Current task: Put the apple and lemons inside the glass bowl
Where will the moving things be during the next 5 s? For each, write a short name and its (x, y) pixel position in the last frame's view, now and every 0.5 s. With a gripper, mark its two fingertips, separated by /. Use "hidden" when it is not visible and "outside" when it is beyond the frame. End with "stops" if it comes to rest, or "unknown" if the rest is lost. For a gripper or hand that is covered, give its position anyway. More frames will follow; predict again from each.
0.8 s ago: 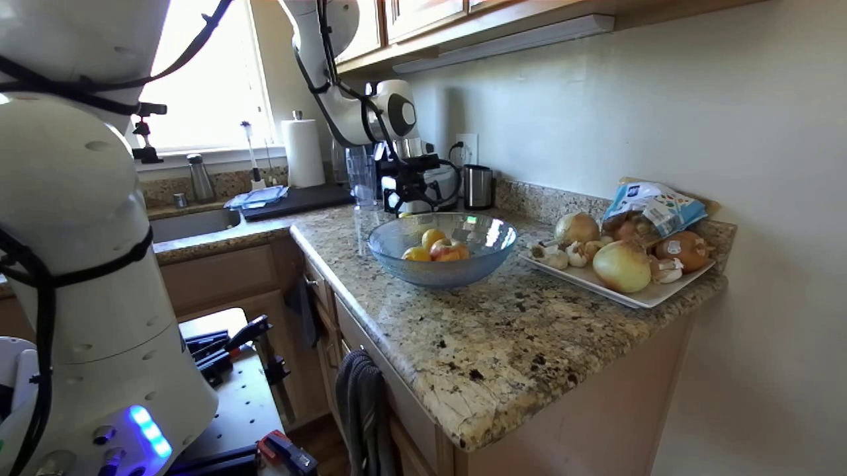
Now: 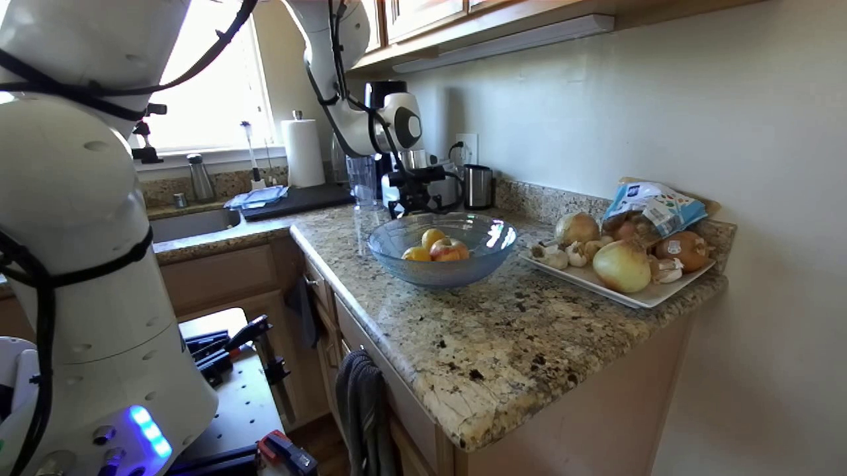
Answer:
yellow lemon: (420, 221) (420, 221) (425, 210) (430, 199) (434, 197) (431, 217) (418, 236) (412, 245) stops
gripper: (432, 232)/(407, 236) (432, 230)/(413, 233) (439, 202)/(419, 205) (443, 182)/(423, 184) (450, 203)/(433, 203) (443, 223)/(429, 222) (442, 215)/(421, 212) (427, 195)/(407, 191) (410, 187)/(390, 181) (407, 203)/(385, 197) (410, 212)/(388, 207)

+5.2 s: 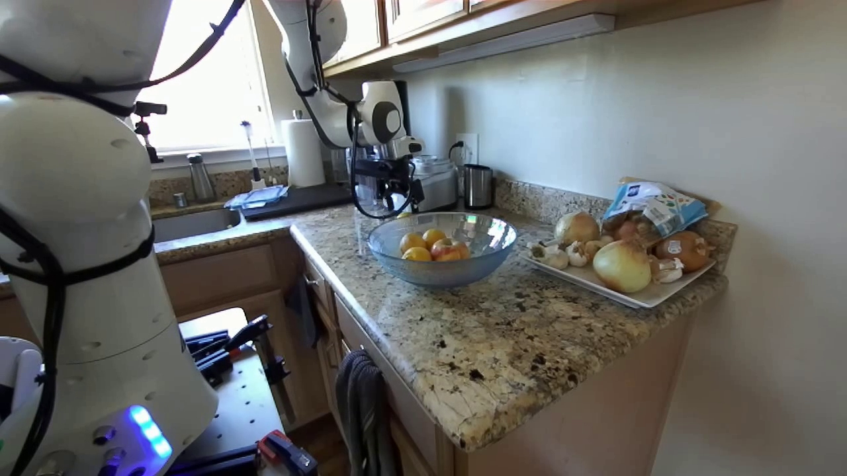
yellow lemon: (406, 222) (406, 222) (406, 222) (406, 222) (407, 220) (409, 205) (411, 189) (414, 180) (424, 203) (425, 221) (425, 231)
gripper: (415, 214)/(393, 209) (417, 219)/(395, 213) (416, 220)/(393, 214) (414, 223)/(398, 219) (413, 223)/(399, 219) (417, 212)/(403, 207) (421, 182)/(407, 179) (425, 182)/(411, 178) (435, 205)/(424, 200) (434, 225)/(428, 221) (430, 222)/(421, 216)

